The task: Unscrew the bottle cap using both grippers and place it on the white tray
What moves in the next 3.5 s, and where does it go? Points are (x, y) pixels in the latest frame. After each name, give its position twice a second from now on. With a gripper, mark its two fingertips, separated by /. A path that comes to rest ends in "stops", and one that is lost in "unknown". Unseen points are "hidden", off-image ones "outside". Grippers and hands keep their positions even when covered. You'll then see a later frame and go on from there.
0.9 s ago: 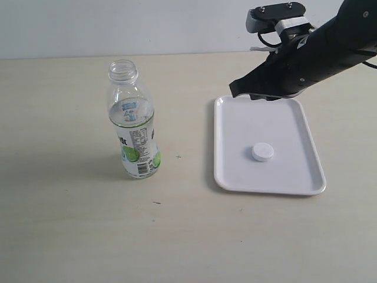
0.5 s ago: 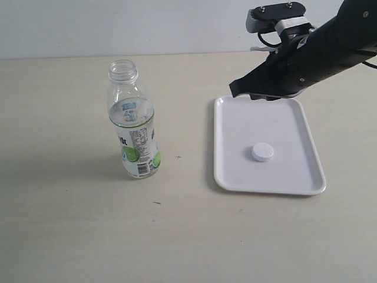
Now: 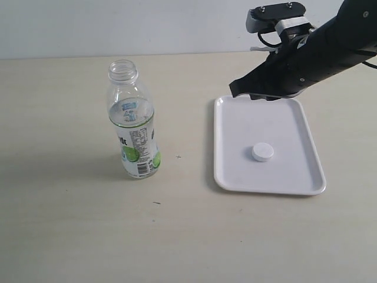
robot's right gripper: (251, 94)/(251, 94) (251, 88)/(252, 88) (331, 39)/(331, 39) outside outside outside outside outside

